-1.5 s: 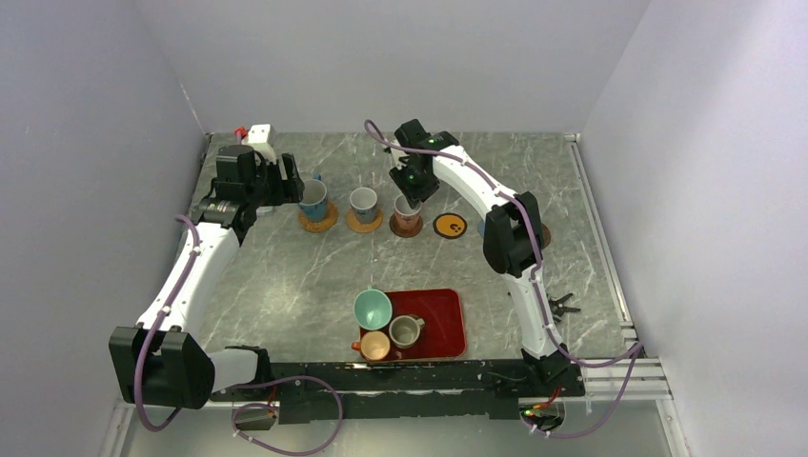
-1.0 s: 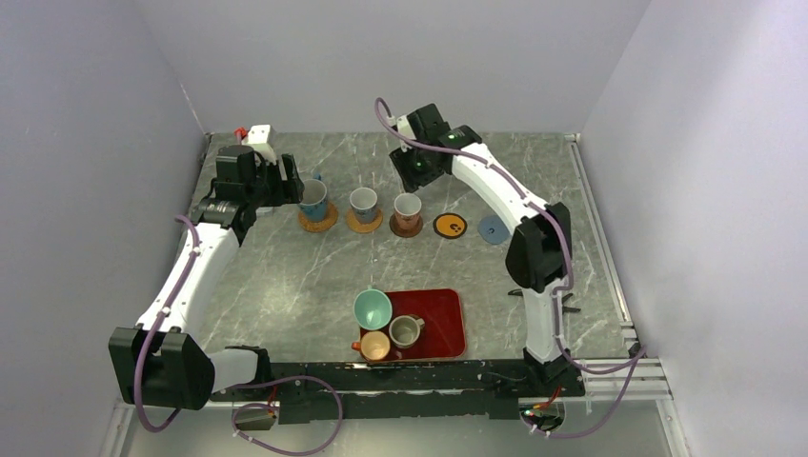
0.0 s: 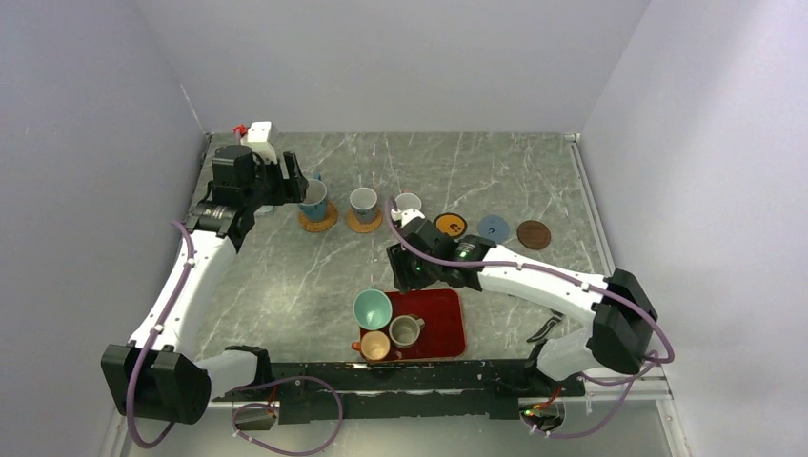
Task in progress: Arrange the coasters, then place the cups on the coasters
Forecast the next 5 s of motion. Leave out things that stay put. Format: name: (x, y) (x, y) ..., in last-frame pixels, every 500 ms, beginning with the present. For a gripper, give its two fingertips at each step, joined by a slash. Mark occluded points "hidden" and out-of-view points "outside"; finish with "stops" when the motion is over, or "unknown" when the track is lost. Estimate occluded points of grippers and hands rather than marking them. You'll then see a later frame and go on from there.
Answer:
teal cup: (372, 309) (379, 310) (386, 310) (398, 304) (439, 267) (467, 232) (463, 213) (458, 214) stops
robot's right gripper: (396, 284)/(411, 277) (380, 301)/(394, 294) (386, 303)/(389, 301) (404, 293)/(405, 293) (456, 251)/(457, 251) (483, 223)/(484, 223) (473, 210)/(473, 210) (467, 208)/(468, 208) stops

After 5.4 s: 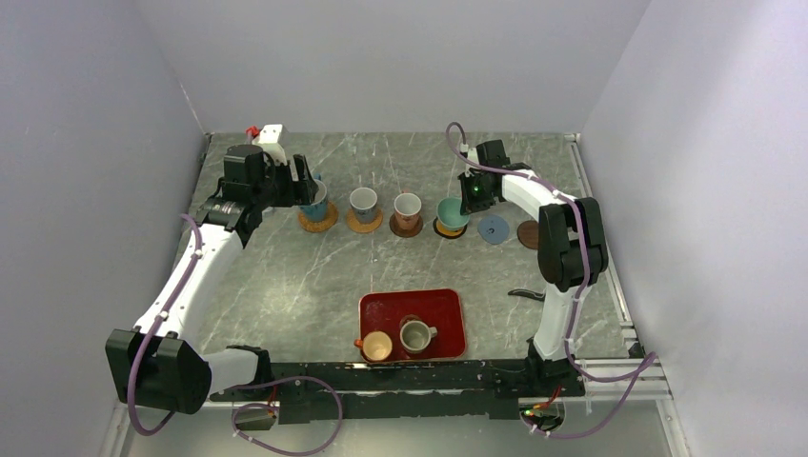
small orange cup: (376, 346) (376, 346) (376, 346) (376, 346) (376, 346) (376, 346) (376, 346) (376, 346) (375, 344) (375, 334) (393, 275)
robot's left gripper: (289, 187)/(318, 187) (289, 187)/(317, 187) (289, 187)/(317, 187) (288, 187)/(317, 186) (282, 187)/(311, 186) (282, 188)/(312, 187) (280, 186)/(309, 185) (278, 184)/(308, 183) (278, 184)/(308, 183) (278, 183)/(307, 182) (271, 182)/(302, 180)
robot's right gripper: (463, 212)/(464, 212) (463, 212)/(464, 212) (459, 211)/(466, 210) (463, 200)/(477, 197) (452, 217)/(467, 210) (388, 299)/(396, 283) (375, 331)/(379, 315) (374, 338)/(377, 323) (376, 335)/(376, 332) (372, 327)/(372, 327) (384, 277)/(384, 276)

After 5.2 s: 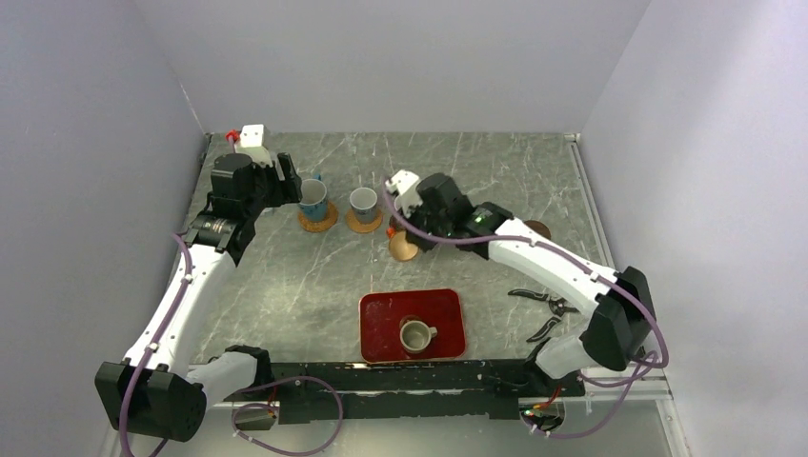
small orange cup: (403, 246) (460, 199) (500, 195) (504, 205) (500, 214) (499, 218) (498, 219) (497, 220) (497, 221) (497, 222) hidden
robot's right gripper: (409, 237)/(410, 236) (471, 189)/(472, 189) (515, 195)/(515, 195) (511, 212)/(511, 212) (509, 214)/(509, 214) (508, 217)/(509, 217) (506, 219)/(507, 219) (506, 219)/(506, 219) (503, 220)/(507, 219) (503, 214)/(512, 213) (478, 199)/(492, 196)

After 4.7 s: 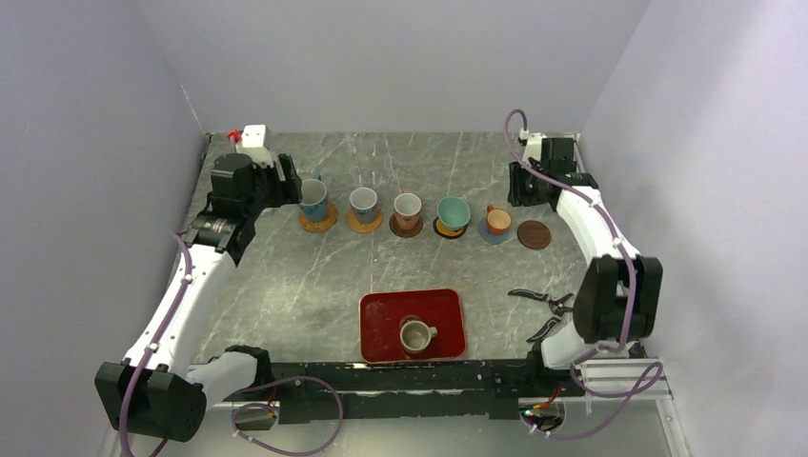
robot's right gripper: (508, 199)/(520, 197) (439, 244)/(452, 242) (416, 315)/(428, 317) (416, 328)/(433, 330) (415, 328)/(435, 331) (415, 321)/(434, 325) (403, 314)/(422, 314) (400, 314)/(419, 311) (419, 333)/(434, 329) (420, 330)/(429, 328) (422, 316)/(422, 316)

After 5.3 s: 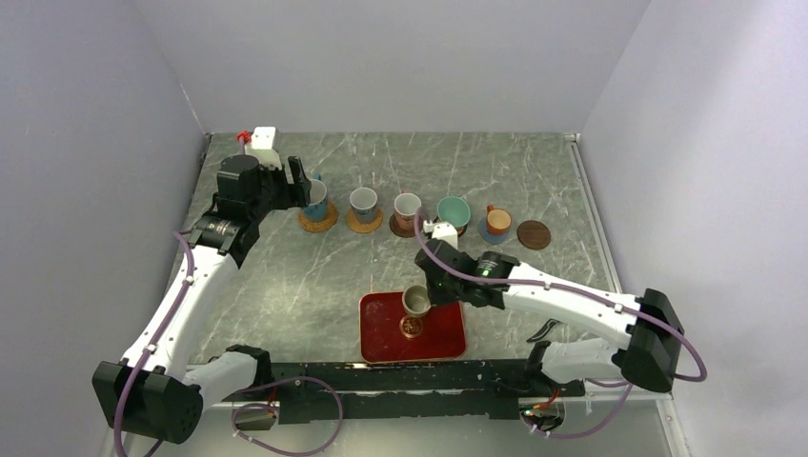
olive-grey mug: (418, 300) (454, 268) (506, 229) (540, 210) (540, 220) (539, 227) stops
robot's left gripper: (279, 182)/(310, 183) (280, 183)/(311, 183) (281, 186)/(311, 186) (285, 190)/(315, 191) (285, 192)/(315, 193) (285, 192)/(315, 193) (284, 192)/(314, 194) (284, 193)/(314, 194) (284, 192)/(314, 193) (283, 189)/(314, 190) (264, 169)/(297, 168)
robot's right gripper: (431, 293)/(432, 293) (466, 258)/(467, 258) (525, 202)/(525, 202) (555, 204)/(555, 204) (553, 217)/(553, 217) (553, 220)/(553, 220) (552, 222)/(552, 222) (551, 222)/(552, 221) (547, 221)/(556, 221) (549, 205)/(565, 204) (560, 154)/(583, 155)

